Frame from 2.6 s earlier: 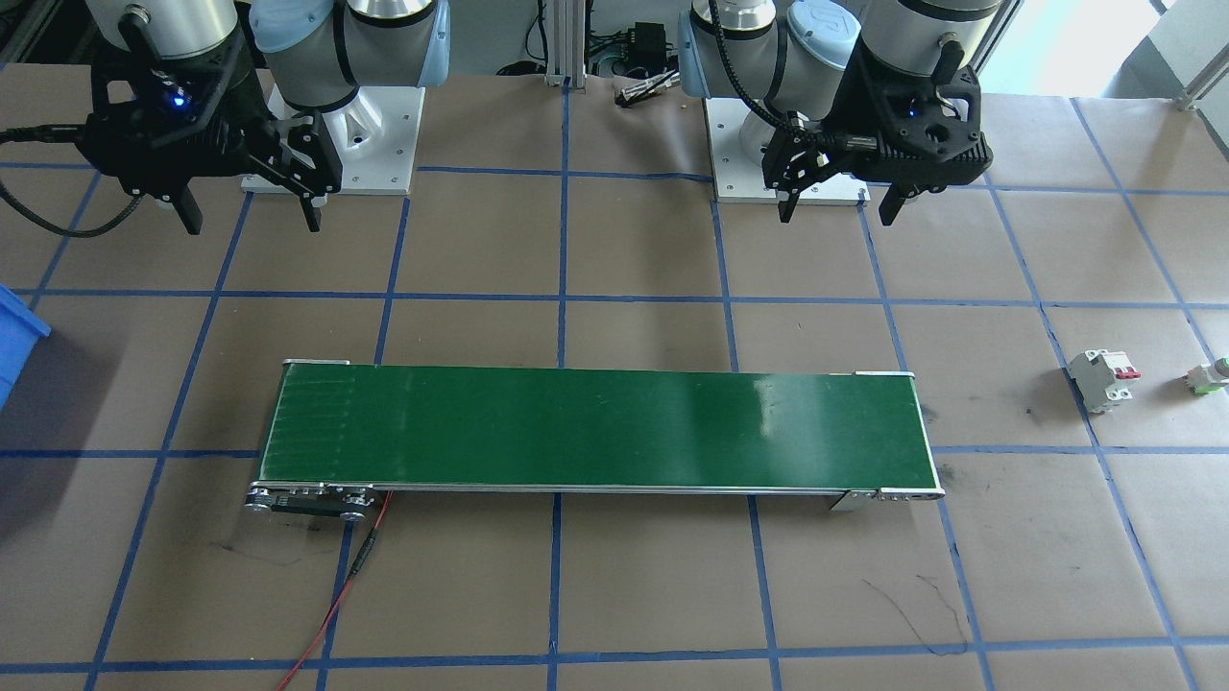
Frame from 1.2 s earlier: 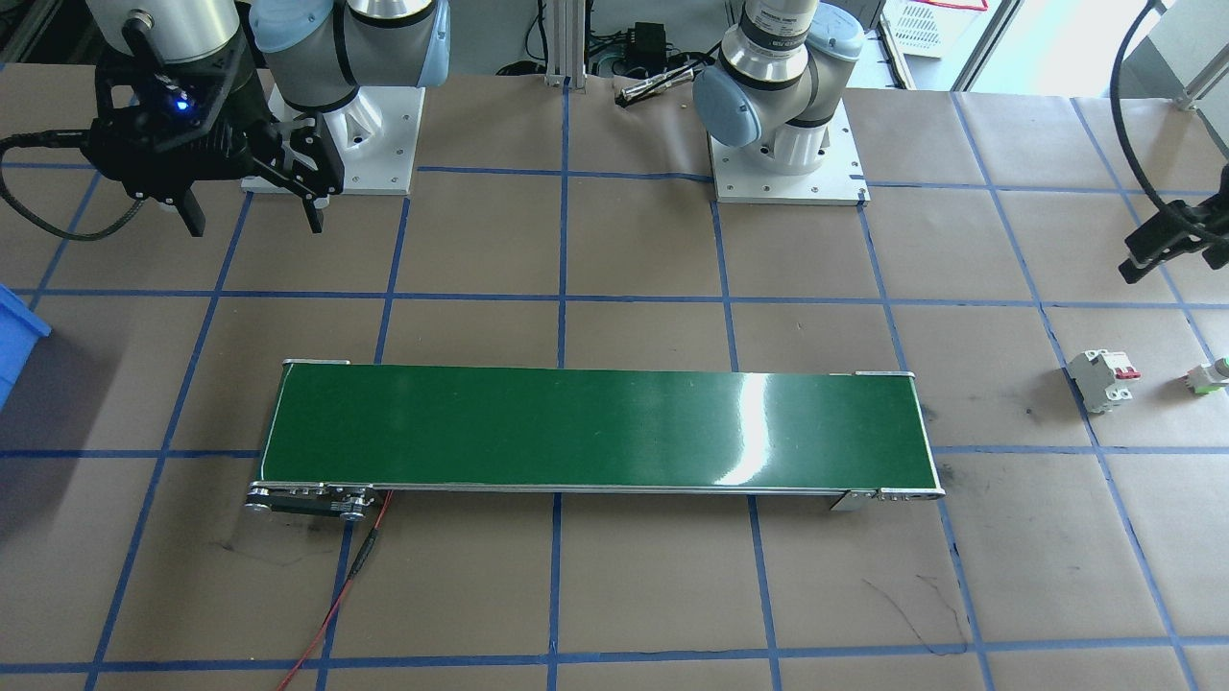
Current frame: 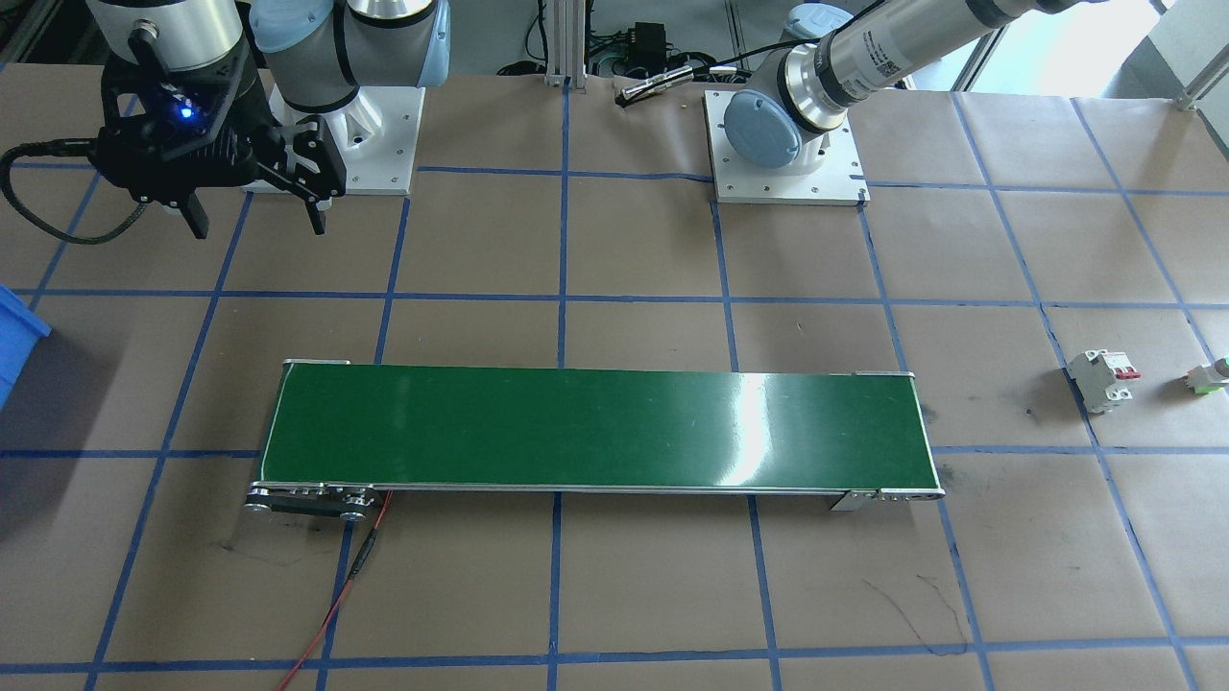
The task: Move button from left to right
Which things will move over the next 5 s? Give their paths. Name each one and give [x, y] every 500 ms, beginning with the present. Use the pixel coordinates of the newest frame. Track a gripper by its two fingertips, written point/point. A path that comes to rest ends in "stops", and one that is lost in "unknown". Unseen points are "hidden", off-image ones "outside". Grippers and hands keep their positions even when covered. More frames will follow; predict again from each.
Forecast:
green push button with white body: [1208, 378] [1208, 378] [1208, 378] [1208, 378] [1208, 378] [1208, 378] hidden hidden hidden [1185, 365] [1110, 366]
robot's left gripper: outside outside outside outside/[1199, 360] outside/[1192, 362] outside/[1195, 369] [1213, 377]/[1204, 375] [1215, 372]/[1215, 372] outside outside [1125, 387]/[1125, 387]

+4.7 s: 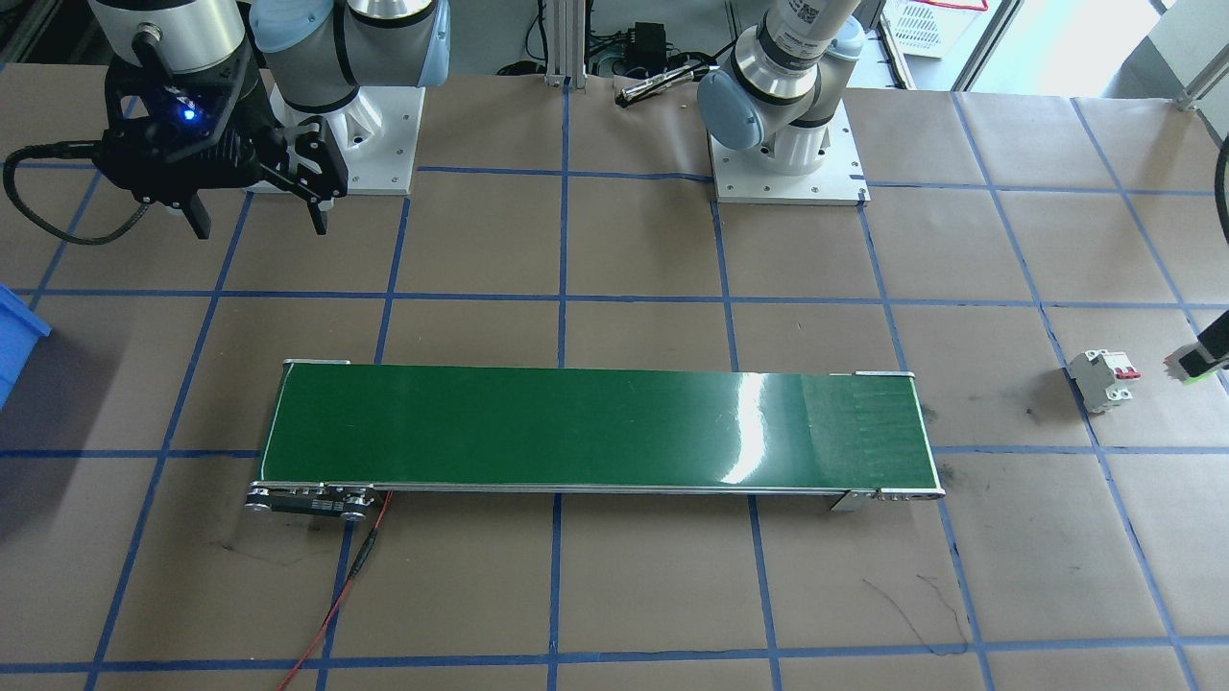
green push button with white body: [1185, 365] [1074, 367] [963, 369] [888, 376] [898, 395] [903, 407] [899, 408] [895, 409] [863, 409] [816, 410] [769, 411]
robot's left gripper: [1211, 361]/[1201, 363] [1080, 393]/[1080, 393] [917, 364]/[917, 364] [888, 384]/[888, 384] [898, 411]/[898, 411] [916, 410]/[916, 410] [908, 411]/[908, 411] [898, 382]/[912, 437] [899, 374]/[913, 439] [901, 374]/[913, 439] [900, 376]/[888, 436]
robot's right gripper: [320, 229]/[211, 233] [320, 229]/[212, 233] [320, 229]/[212, 233] [321, 229]/[212, 234] [321, 229]/[212, 234] [321, 229]/[212, 234] [321, 229]/[212, 234] [321, 229]/[212, 234] [321, 229]/[212, 234] [322, 230]/[214, 235] [339, 260]/[238, 268]

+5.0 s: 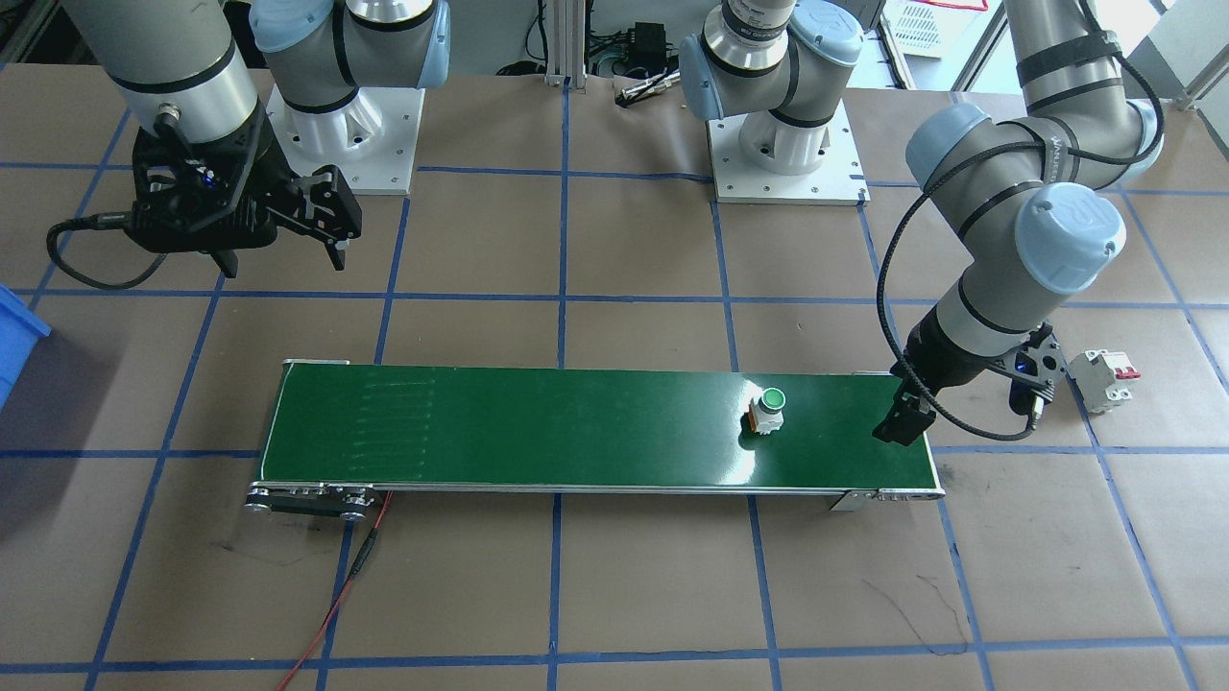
green push button with white body: [766, 411] [714, 410] [662, 409] [609, 409] [554, 408] [499, 407] [451, 407] hidden hidden hidden hidden
robot's left gripper: [900, 376]/[885, 435] [895, 386]/[849, 434] [881, 330]/[807, 369] [849, 249]/[756, 278] [854, 226]/[757, 251] [861, 232]/[763, 256] [874, 230]/[774, 254] [871, 226]/[771, 249] stops
robot's right gripper: [339, 264]/[239, 271] [368, 357]/[282, 366] [401, 386]/[323, 396] [419, 384]/[342, 391] [427, 386]/[351, 390] [466, 389]/[392, 391] [468, 406]/[425, 406] [419, 421]/[419, 421] [239, 422]/[239, 422] outside outside

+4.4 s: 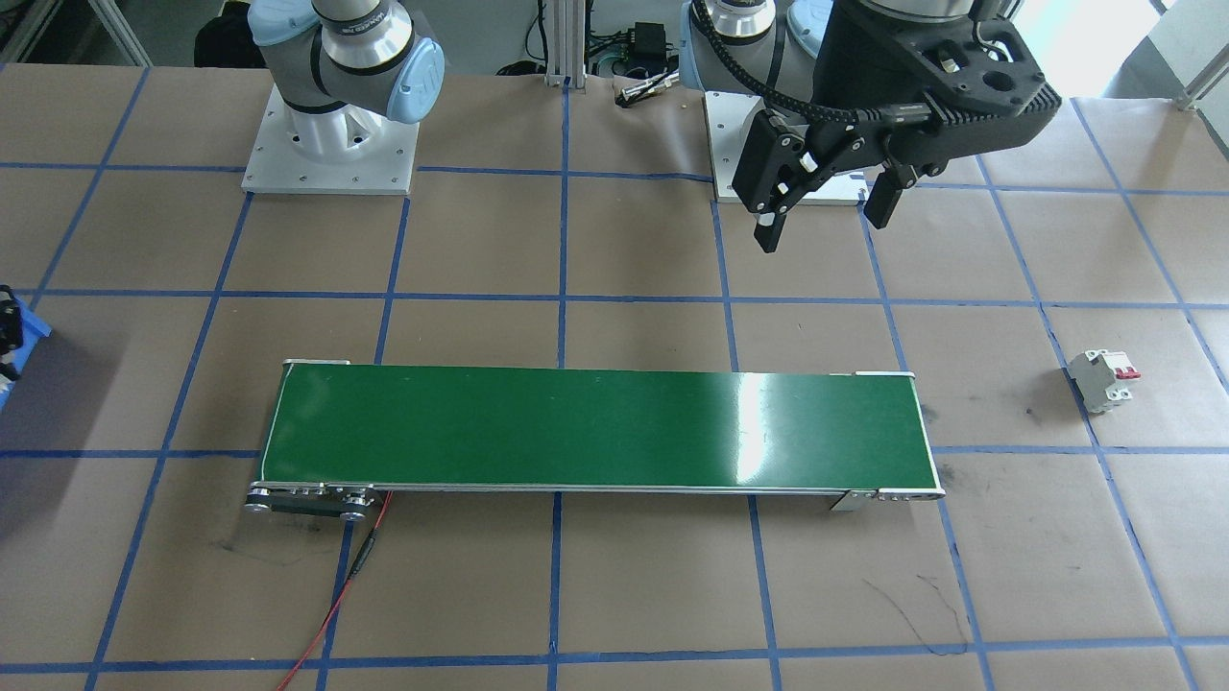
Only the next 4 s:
robot's right gripper: outside outside outside outside outside outside [188, 231]/[80, 256] [342, 242]/[236, 255] [347, 253]/[240, 263]

